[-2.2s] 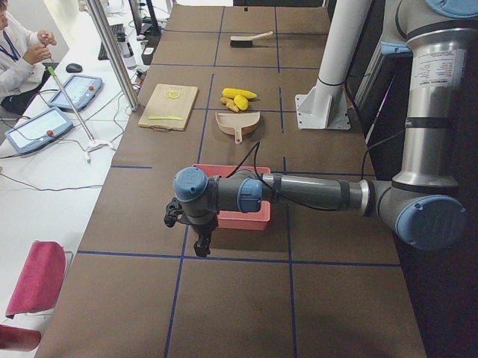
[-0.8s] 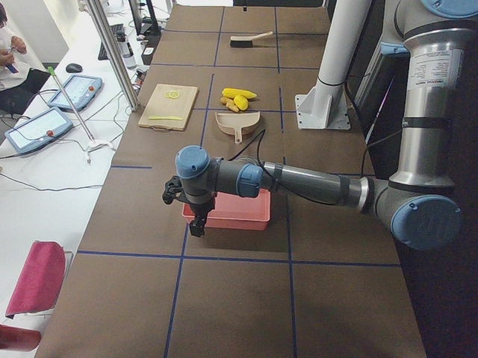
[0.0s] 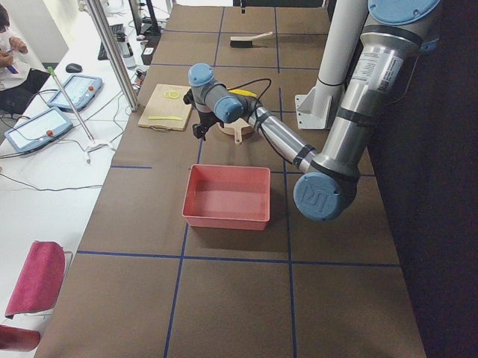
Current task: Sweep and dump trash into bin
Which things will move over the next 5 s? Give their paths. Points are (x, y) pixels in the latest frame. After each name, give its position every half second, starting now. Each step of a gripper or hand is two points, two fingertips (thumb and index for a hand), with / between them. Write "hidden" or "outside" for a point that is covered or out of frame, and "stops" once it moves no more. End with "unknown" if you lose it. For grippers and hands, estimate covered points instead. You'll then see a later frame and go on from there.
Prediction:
hand brush with black bristles: (247, 40) (247, 40) (247, 40) (247, 40) (247, 40) (247, 40) (247, 40) (247, 40) (247, 41) (245, 46) (240, 61)
robot's left gripper: (205, 140)/(222, 128) (217, 122)/(235, 115) (221, 128)/(240, 126) (228, 137)/(246, 135) (231, 140)/(247, 139) (236, 140)/(242, 139) stops
robot's right gripper: (243, 12)/(242, 7) (243, 13)/(242, 7) (243, 13)/(242, 8) (243, 14)/(242, 9) (243, 14)/(241, 9) (244, 18)/(242, 14) (251, 29)/(250, 24) (260, 35)/(259, 29) (262, 39)/(261, 34) (262, 44)/(261, 42) (257, 58)/(256, 56)

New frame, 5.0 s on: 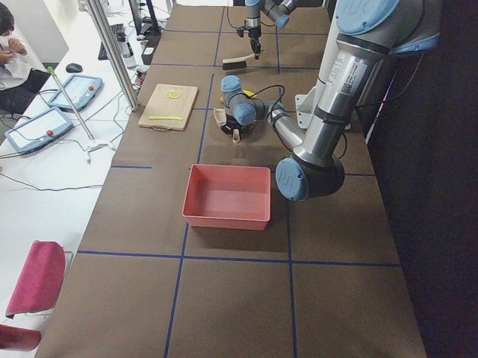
beige dustpan: (235, 119) (234, 120) (234, 120) (234, 120) (235, 118) (235, 116) (236, 114) (237, 112) (236, 109) (231, 105) (227, 101)
hand brush with black bristles: (240, 62) (240, 68) (240, 73) (241, 78) (242, 83) (244, 87) (245, 90) (244, 91) (242, 84) (238, 70) (234, 55)
yellow toy corn cob: (239, 93) hidden hidden hidden hidden hidden (238, 100) (238, 102) (237, 102) (233, 98) (229, 94)
tan toy ginger root: (229, 104) (229, 104) (229, 104) (229, 105) (228, 106) (227, 107) (227, 108) (228, 109) (228, 108) (224, 104) (220, 100)
robot's left gripper: (234, 138)/(240, 138) (230, 139)/(236, 139) (231, 139)/(237, 139) (233, 137)/(239, 137) (235, 137)/(241, 137) (235, 135)/(241, 135) (236, 130)/(242, 130) (238, 127)/(244, 126) (238, 126)/(244, 125) (237, 127)/(243, 127) (232, 120)/(238, 119)
robot's right gripper: (257, 58)/(255, 57) (253, 66)/(252, 64) (257, 72)/(256, 70) (257, 77)/(256, 75) (260, 84)/(259, 82) (264, 89)/(263, 87) (264, 94)/(264, 92) (264, 99)/(264, 96) (262, 97)/(261, 95) (255, 88)/(255, 86) (250, 62)/(251, 61)

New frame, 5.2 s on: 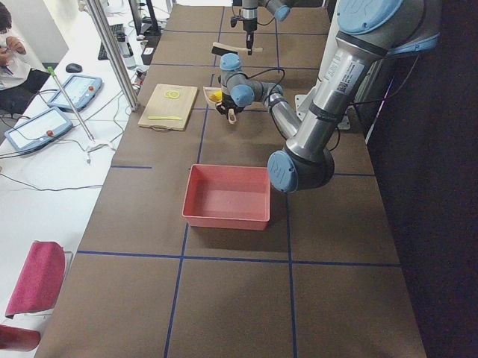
beige dustpan: (226, 99) (212, 99) (208, 123) (207, 149) (210, 171) (213, 182) (217, 182) (220, 183) (226, 168) (232, 147) (239, 126)
hand brush with black bristles: (232, 50) (239, 33) (243, 28) stops
yellow toy corn cob: (228, 93) (214, 93) (212, 116) (212, 141) (212, 163) (217, 175) (225, 179) (232, 182) stops
lumpy yellow toy vegetable: hidden hidden hidden (226, 147) (228, 170) (234, 182) (242, 186) (251, 190) stops
tan toy ginger root: (219, 98) (204, 100) (201, 124) (200, 150) (202, 171) (209, 187) (221, 199) (233, 211) (236, 214) stops
human hand on the left: (7, 51)/(10, 54) (7, 51)/(12, 54) (7, 50)/(11, 54) (7, 51)/(11, 55) (9, 56)/(14, 60) (12, 58)/(17, 62) (14, 56)/(19, 61) (16, 54)/(22, 59) (15, 53)/(20, 58) (12, 52)/(17, 58) (10, 52)/(14, 57)
robot's left gripper: (228, 118)/(234, 118) (216, 120)/(222, 119) (211, 140)/(218, 139) (212, 178)/(220, 177) (208, 201)/(217, 201) (199, 211)/(208, 214) (192, 212)/(201, 216) (198, 206)/(206, 210) (211, 161)/(219, 162) (237, 135)/(244, 135) (241, 135)/(247, 135)
robot's right gripper: (250, 55)/(250, 53) (256, 34)/(256, 32) (261, 26)/(261, 24) stops

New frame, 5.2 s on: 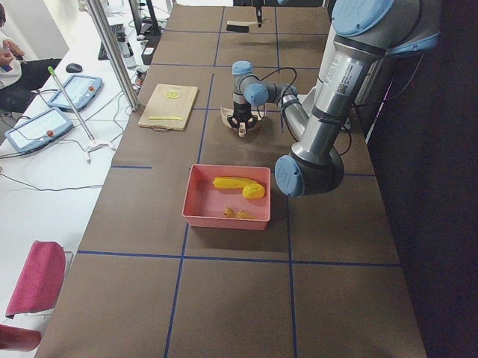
hand brush with black bristles: (243, 26) (243, 26) (243, 26) (244, 30) (245, 34) (246, 38) stops
robot's left gripper: (240, 134)/(246, 134) (241, 134)/(247, 135) (242, 135)/(248, 135) (237, 130)/(248, 130) (219, 124)/(239, 124) (204, 146)/(225, 142) (196, 166)/(216, 156) (198, 196)/(214, 180) (199, 232)/(209, 209) (202, 240)/(208, 214) (207, 246)/(214, 219)
robot's right gripper: (260, 26)/(260, 24) (260, 26)/(259, 24) (259, 26)/(259, 24) (259, 27)/(258, 25) (260, 33)/(260, 31) (262, 39)/(262, 38) (264, 41)/(264, 39) (262, 38)/(262, 33) (256, 24)/(256, 19) (252, 14)/(252, 8) (246, 3)/outside

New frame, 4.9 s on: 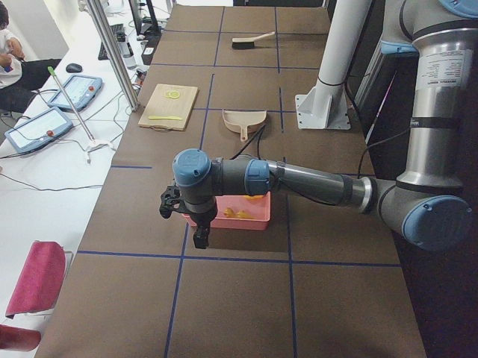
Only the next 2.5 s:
robot's left gripper: (206, 245)/(212, 218) (210, 252)/(217, 225) (214, 254)/(221, 228) (213, 248)/(220, 222) (224, 248)/(229, 221) (228, 253)/(233, 226)

